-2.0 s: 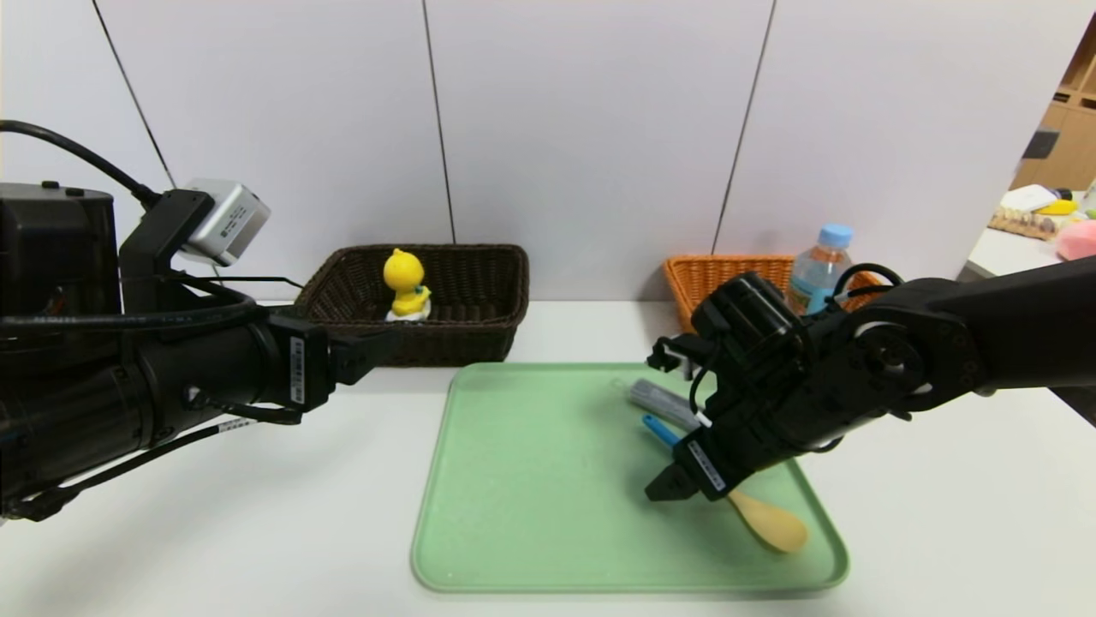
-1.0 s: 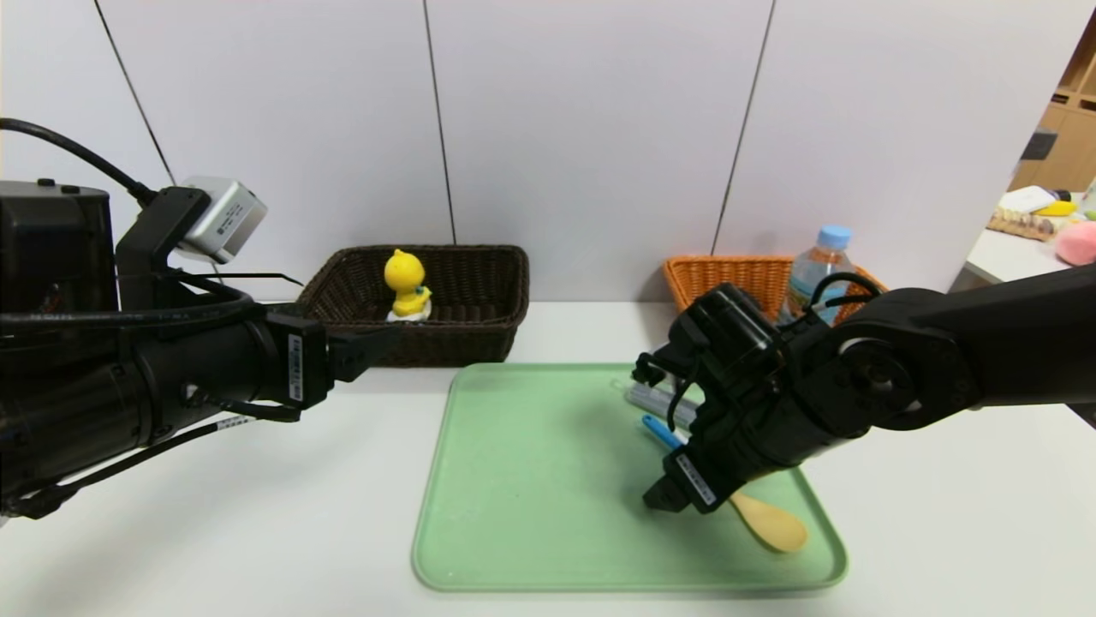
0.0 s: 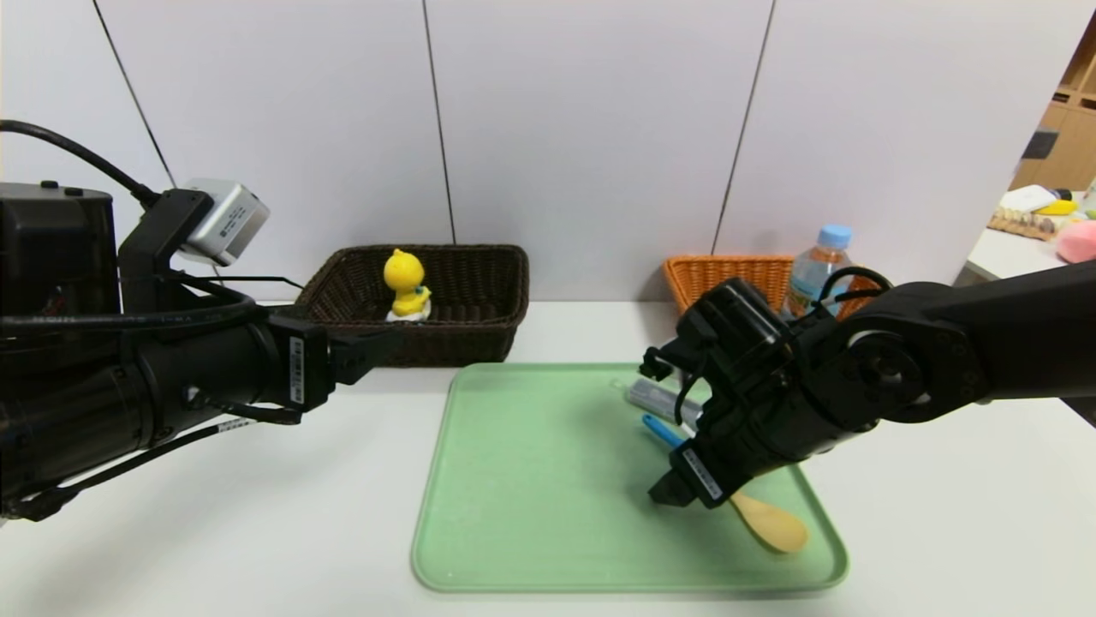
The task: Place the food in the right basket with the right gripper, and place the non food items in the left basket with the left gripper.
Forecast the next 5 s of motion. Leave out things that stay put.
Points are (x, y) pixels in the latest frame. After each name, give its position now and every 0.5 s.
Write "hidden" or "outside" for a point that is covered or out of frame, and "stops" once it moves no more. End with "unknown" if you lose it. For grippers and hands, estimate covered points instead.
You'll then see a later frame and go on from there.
wooden spoon with blue handle: (729, 487) (729, 488) (728, 488) (722, 486) (707, 463) (649, 313) (548, 230) (494, 195) (479, 209) (472, 255) (468, 317)
robot's left gripper: (334, 328) (335, 329) (335, 329) (326, 323) (322, 330) (321, 345) (317, 346) (308, 355) (304, 363) (300, 366) (301, 372)
robot's right gripper: (701, 466) (698, 468) (697, 470) (698, 471) (685, 438) (640, 286) (537, 160) (496, 172) (483, 183) (481, 218) (487, 228)

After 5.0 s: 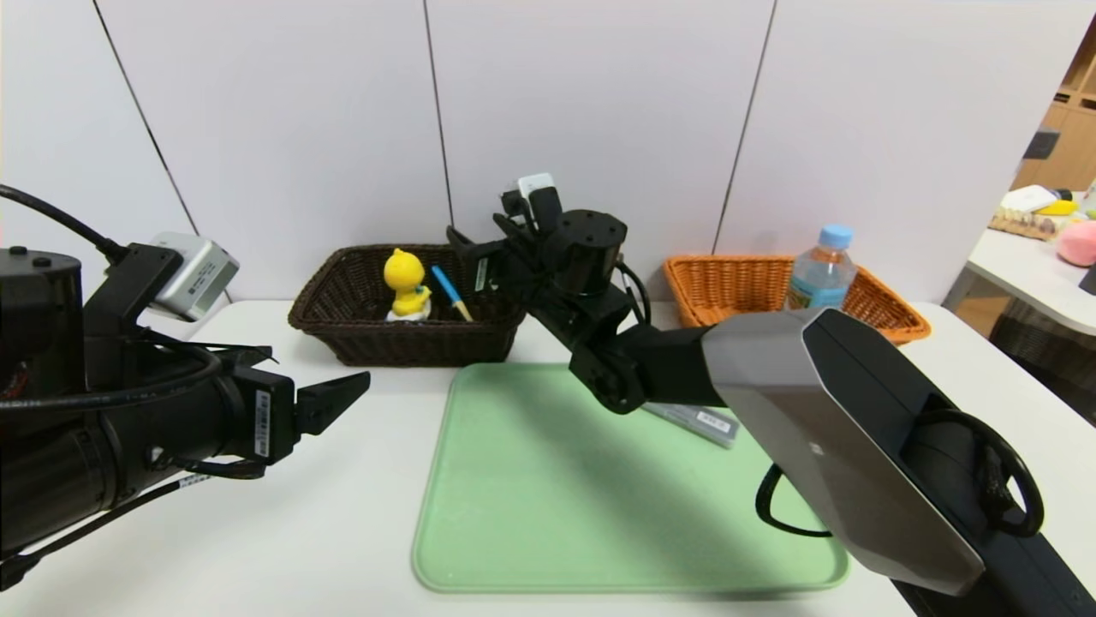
robot's left gripper: (301, 372) (300, 358) (297, 340) (295, 317) (294, 317) (304, 325) (308, 336) (307, 335) (300, 336) stops
robot's right gripper: (487, 228) (489, 175) (535, 97) (683, 200) (731, 274) (762, 360) (769, 328) (838, 319) (789, 388) (760, 407) (742, 410)

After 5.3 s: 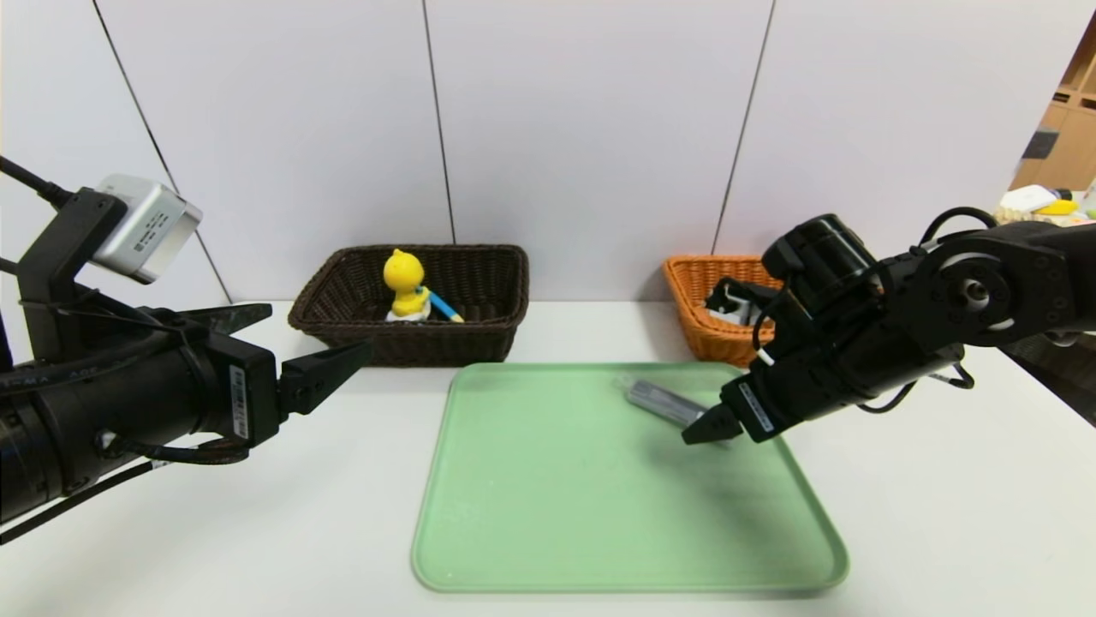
robot's right gripper: (736, 419) (726, 420) (718, 414) (713, 427) (700, 432) (705, 409) (694, 417) stops

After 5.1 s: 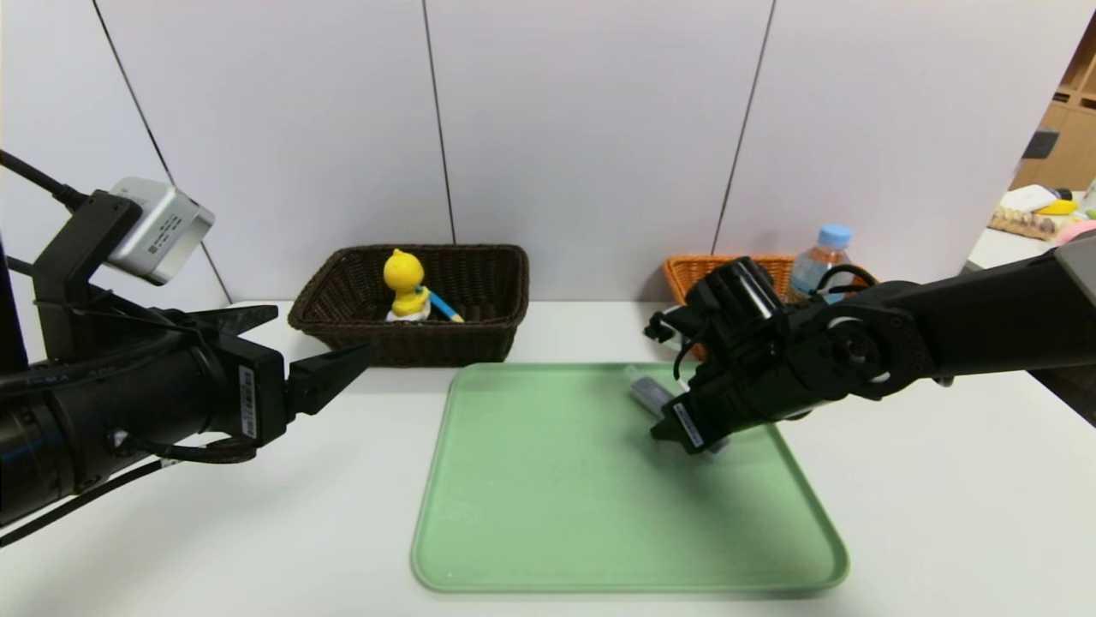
flat grey plastic case: (675, 415) (675, 415) (627, 355) (548, 189) (482, 171) (468, 216) (468, 279) (465, 302) (462, 314) stops
robot's left gripper: (304, 337) (301, 337) (302, 340) (304, 342) (305, 355) (309, 363) (312, 367) (312, 363) (287, 298) (161, 314) outside
robot's right gripper: (688, 421) (689, 420) (655, 376) (567, 208) (493, 176) (477, 226) (476, 255) (481, 250) (537, 135) (928, 217) outside

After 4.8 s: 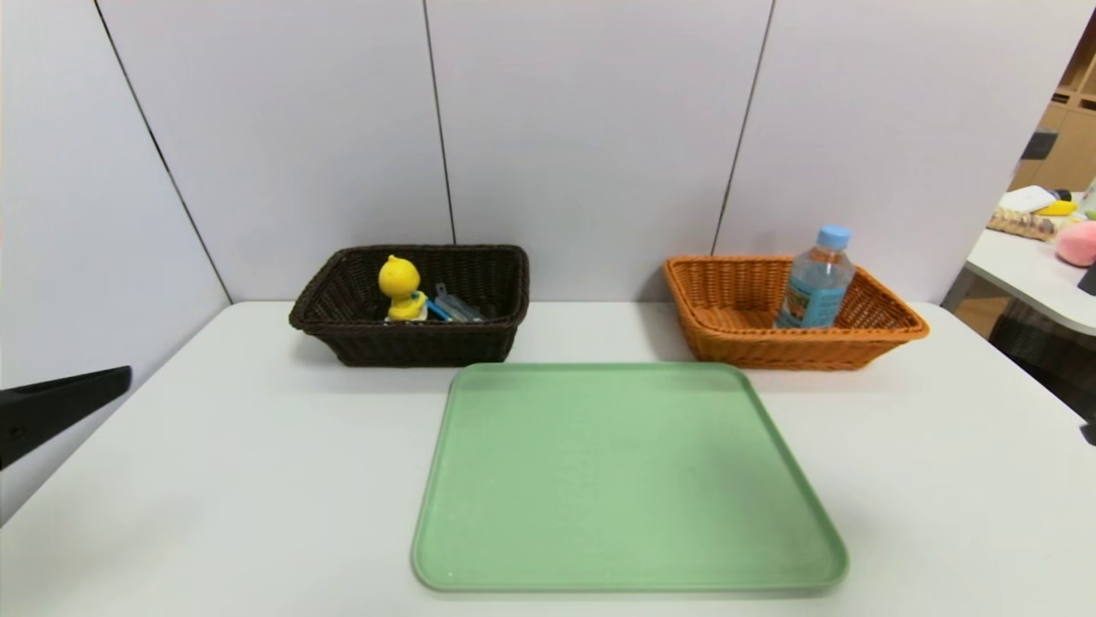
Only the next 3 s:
robot's left gripper: (44, 362) outside outside outside outside outside outside

